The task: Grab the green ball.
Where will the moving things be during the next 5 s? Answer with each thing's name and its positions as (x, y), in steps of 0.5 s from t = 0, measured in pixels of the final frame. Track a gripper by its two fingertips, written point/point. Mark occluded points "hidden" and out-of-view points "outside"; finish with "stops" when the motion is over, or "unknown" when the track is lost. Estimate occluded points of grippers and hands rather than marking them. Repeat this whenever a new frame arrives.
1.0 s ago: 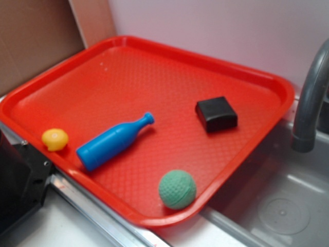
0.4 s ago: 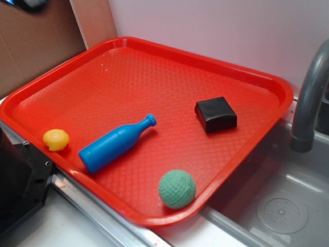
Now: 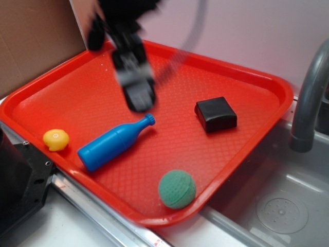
green ball: (177, 189) (177, 189) (164, 181) (163, 179) (165, 183) (170, 192) (172, 189) (169, 192) (167, 195) stops
black robot gripper: (143, 107)/(154, 62) (160, 200)/(200, 150) (122, 183)/(172, 149) (117, 177)/(162, 146) (124, 183)/(164, 153) (144, 200)/(178, 172) (149, 191)/(164, 178) (135, 162)/(147, 151) (107, 133)/(126, 115) (119, 166)/(151, 139) (145, 205)/(184, 175)

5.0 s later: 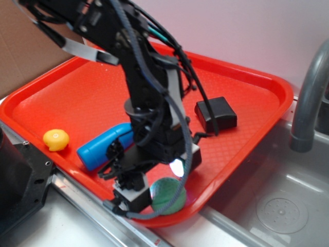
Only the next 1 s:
green ball: (168, 196) (159, 180) (108, 93)
black robot gripper: (145, 205)/(184, 175) (143, 190)/(167, 170) (90, 108)/(108, 85)

